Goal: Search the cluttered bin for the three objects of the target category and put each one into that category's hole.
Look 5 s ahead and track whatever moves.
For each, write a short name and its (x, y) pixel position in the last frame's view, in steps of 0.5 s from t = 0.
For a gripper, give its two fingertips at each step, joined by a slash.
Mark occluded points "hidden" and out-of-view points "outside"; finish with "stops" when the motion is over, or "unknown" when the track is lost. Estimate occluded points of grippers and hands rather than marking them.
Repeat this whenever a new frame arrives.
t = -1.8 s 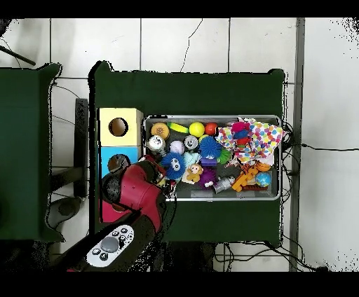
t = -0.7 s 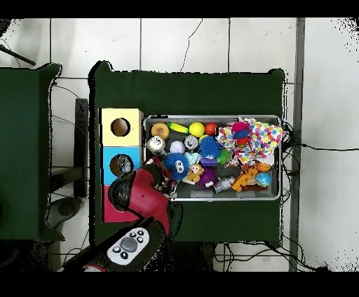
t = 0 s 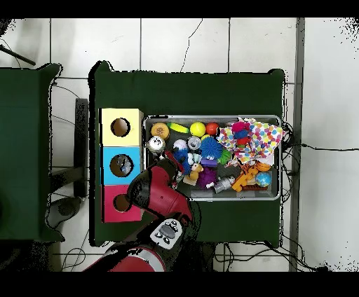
blue spiky ball with eyes: (182, 161) (184, 162) (186, 164) (195, 166) (198, 167) (199, 167) (199, 166) (202, 166) (208, 166) stops
blue spiky ball: (211, 148) (210, 149) (210, 150) (212, 155) (213, 156) (212, 155) (211, 154) (212, 153) (215, 151) stops
tan plush monkey: (195, 171) (194, 175) (194, 176) (191, 180) (190, 181) (190, 181) (191, 180) (192, 179) (192, 175) stops
gripper: (182, 150)/(186, 155) (182, 156)/(182, 156) (186, 158)/(186, 158) (211, 166)/(211, 166) (225, 177)/(225, 177) (225, 170)/(225, 170) (224, 165)/(224, 165) (237, 162)/(237, 162) (247, 163)/(247, 163) (244, 160)/(244, 160) (241, 158)/(241, 158)

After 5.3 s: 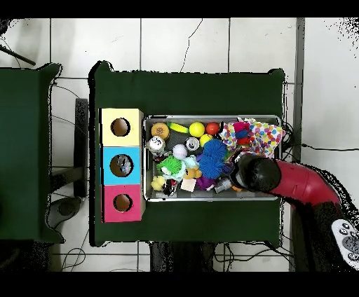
blue spiky ball with eyes: (211, 166) (221, 170) (231, 173) (238, 176) (234, 177) stops
blue spiky ball: (215, 150) (215, 151) (213, 158) (210, 163) stops
gripper: (246, 160)/(246, 160) (256, 168)/(256, 168) (262, 169)/(262, 169) (262, 168)/(262, 168) (257, 162)/(266, 169) (256, 164)/(266, 171) (246, 161)/(255, 167) (237, 153)/(246, 158) (241, 142)/(251, 146) (245, 140)/(255, 143) (250, 141)/(252, 141)

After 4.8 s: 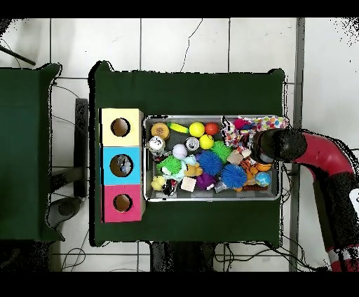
polka-dot cloth toy: (253, 134) (253, 133) (250, 132) (240, 129) (231, 126) (236, 127) (238, 129) (234, 128) (234, 129) (233, 129) (227, 128)
gripper: (247, 140)/(254, 142) (253, 140)/(253, 140) (253, 139)/(253, 139) (237, 129)/(237, 129) (236, 128)/(236, 128) (249, 134)/(249, 134) (251, 140)/(251, 140) (247, 141)/(247, 141) (253, 144)/(253, 144) (252, 147)/(252, 147) (240, 146)/(240, 146)

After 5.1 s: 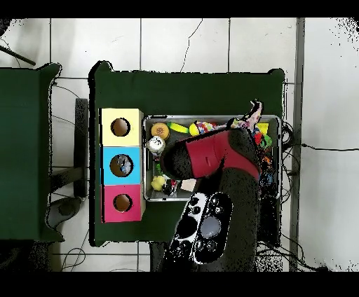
polka-dot cloth toy: (225, 128) (217, 127) (212, 126) (211, 126) (211, 125) (210, 124) (212, 124) (215, 126) (225, 129) (229, 129) (231, 130)
gripper: (240, 146)/(240, 146) (229, 146)/(229, 146) (223, 145)/(223, 145) (221, 143)/(221, 143) (220, 141)/(220, 141) (219, 139)/(219, 139) (221, 140)/(221, 140) (217, 141)/(228, 139) (218, 141)/(229, 139) (220, 141)/(232, 139) (221, 141)/(229, 140)

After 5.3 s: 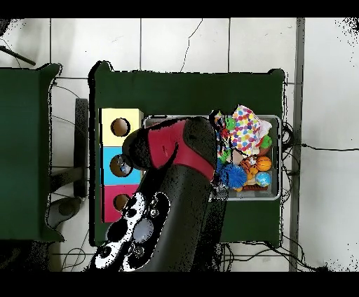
polka-dot cloth toy: (232, 130) (231, 131) (230, 132) (229, 132) (228, 132) (227, 133) stops
gripper: (224, 140)/(224, 140) (222, 142)/(222, 142) (217, 146)/(217, 146) (212, 149)/(212, 149) (211, 145)/(211, 145) (210, 148)/(210, 148) (209, 149)/(209, 149) (202, 147)/(213, 148) (201, 147)/(212, 148) (219, 144)/(230, 146) (242, 149)/(253, 152)

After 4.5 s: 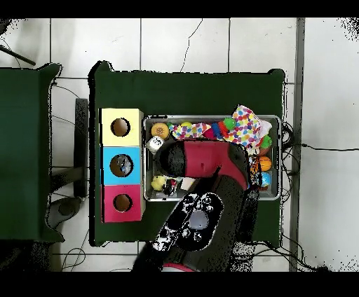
gripper: (216, 144)/(228, 146) (241, 148)/(252, 152) (240, 154)/(251, 158) (234, 153)/(245, 157) (229, 152)/(240, 155) (228, 150)/(239, 154) (233, 150)/(243, 153) (239, 152)/(249, 156) (235, 149)/(246, 151) (241, 146)/(241, 146) (238, 144)/(238, 144)

